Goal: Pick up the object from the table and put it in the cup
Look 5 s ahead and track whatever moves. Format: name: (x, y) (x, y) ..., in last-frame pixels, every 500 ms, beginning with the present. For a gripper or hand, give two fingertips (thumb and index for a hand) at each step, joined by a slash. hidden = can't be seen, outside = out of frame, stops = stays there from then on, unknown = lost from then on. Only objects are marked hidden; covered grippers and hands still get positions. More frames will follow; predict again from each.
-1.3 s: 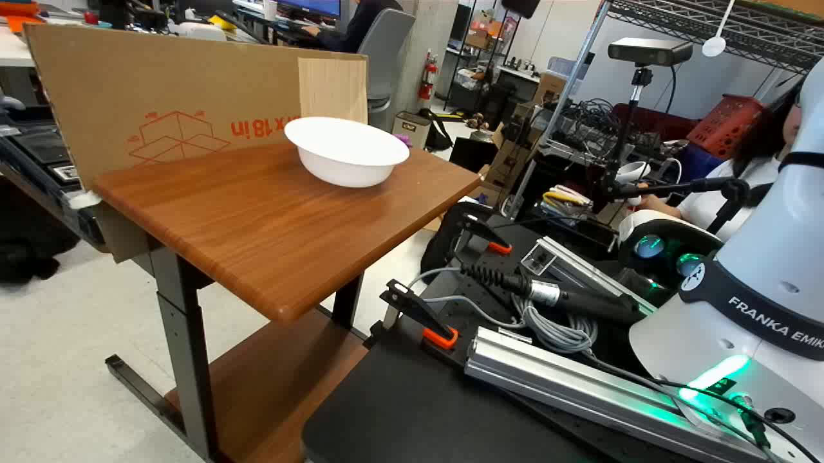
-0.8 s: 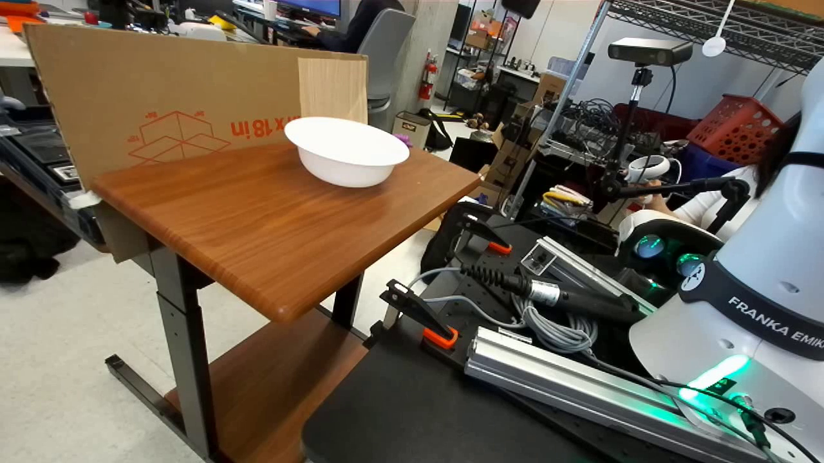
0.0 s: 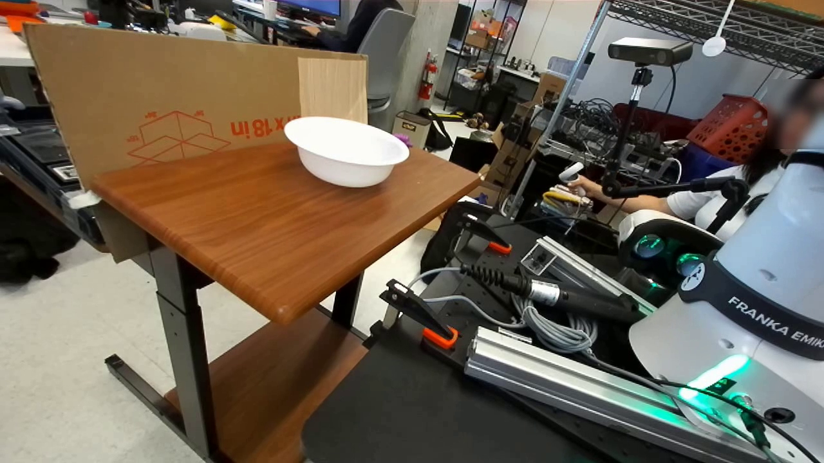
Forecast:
human hand holding a controller: (578, 177)/(568, 185) (597, 184)/(587, 191) (609, 193)/(599, 199) (645, 181)/(632, 189) (618, 183)/(607, 191) (595, 201)/(583, 208) (575, 218)/(563, 225) (590, 213)/(577, 220) (597, 197)/(584, 204) (602, 211)/(589, 218) (601, 222)/(588, 228)
gripper: outside (474, 23)/(422, 1) (489, 41)/(446, 20) (489, 59)/(449, 36) (505, 59)/(465, 47) (502, 65)/(466, 64) (444, 80)/(409, 72) (410, 95)/(375, 86) (407, 96)/(372, 86) (405, 114)/(373, 112) (429, 137)/(405, 143)

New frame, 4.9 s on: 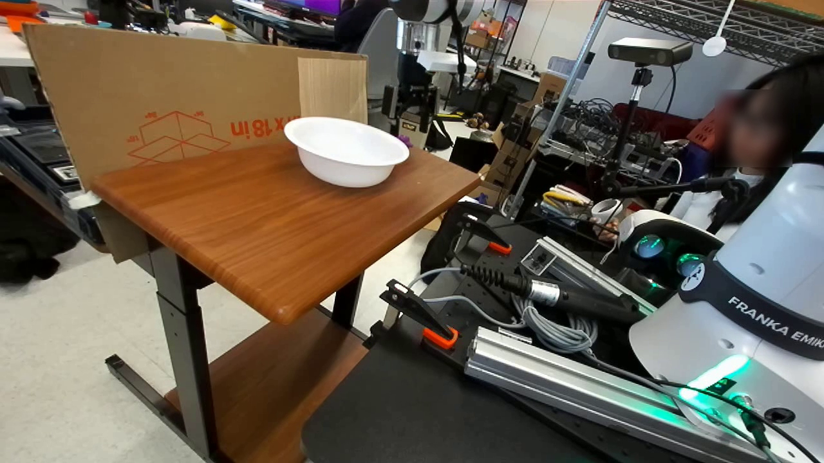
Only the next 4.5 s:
purple toy: hidden hidden hidden (399, 140) (392, 125) (385, 109) (375, 128) (360, 122) (355, 110) (350, 137)
human hand holding a controller: (606, 221)/(594, 228) (586, 222)/(573, 229) (586, 223)/(573, 229) (588, 223)/(575, 229) (630, 201)/(614, 207) (674, 178)/(655, 183) (694, 162)/(672, 167) (629, 167)/(612, 170) (598, 186)/(582, 189) (615, 181)/(599, 185)
gripper: (423, 131)/(396, 135) (425, 147)/(404, 156) (405, 136)/(385, 144) (408, 145)/(398, 149) (404, 130)/(393, 133) (390, 108)/(381, 111) (377, 133)/(373, 139) (367, 141)/(362, 148) (354, 103)/(343, 106) (369, 131)/(351, 138)

